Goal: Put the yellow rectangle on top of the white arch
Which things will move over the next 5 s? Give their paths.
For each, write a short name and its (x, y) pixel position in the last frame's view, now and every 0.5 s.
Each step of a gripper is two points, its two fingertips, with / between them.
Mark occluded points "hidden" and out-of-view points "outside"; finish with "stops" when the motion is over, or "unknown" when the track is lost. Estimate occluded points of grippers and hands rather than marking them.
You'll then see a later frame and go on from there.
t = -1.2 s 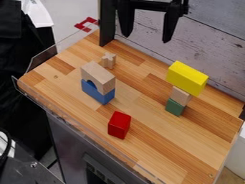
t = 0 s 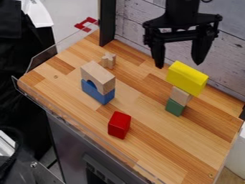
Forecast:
yellow rectangular block: (187, 78) (187, 78) (187, 78) (187, 78) (187, 78) (185, 75) (173, 57) (141, 46) (104, 55) (96, 54) (97, 58)
black robot gripper: (160, 68)/(198, 64) (168, 72)/(201, 62) (177, 76)/(205, 61) (176, 80)/(201, 65) (177, 83)/(198, 69) (176, 80)/(194, 68) (164, 61)/(181, 49) (130, 51)/(149, 39) (92, 58)/(112, 48) (87, 58)/(105, 48) (88, 62)/(104, 51)

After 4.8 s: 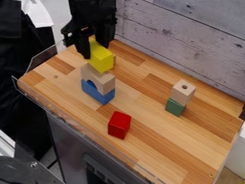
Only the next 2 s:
yellow rectangular block: (96, 55) (99, 62) (103, 63) (103, 64) (101, 65)
black robot gripper: (87, 59)/(103, 48) (90, 65)/(106, 55) (95, 68)/(111, 56) (94, 67)/(113, 55) (90, 66)/(113, 52)

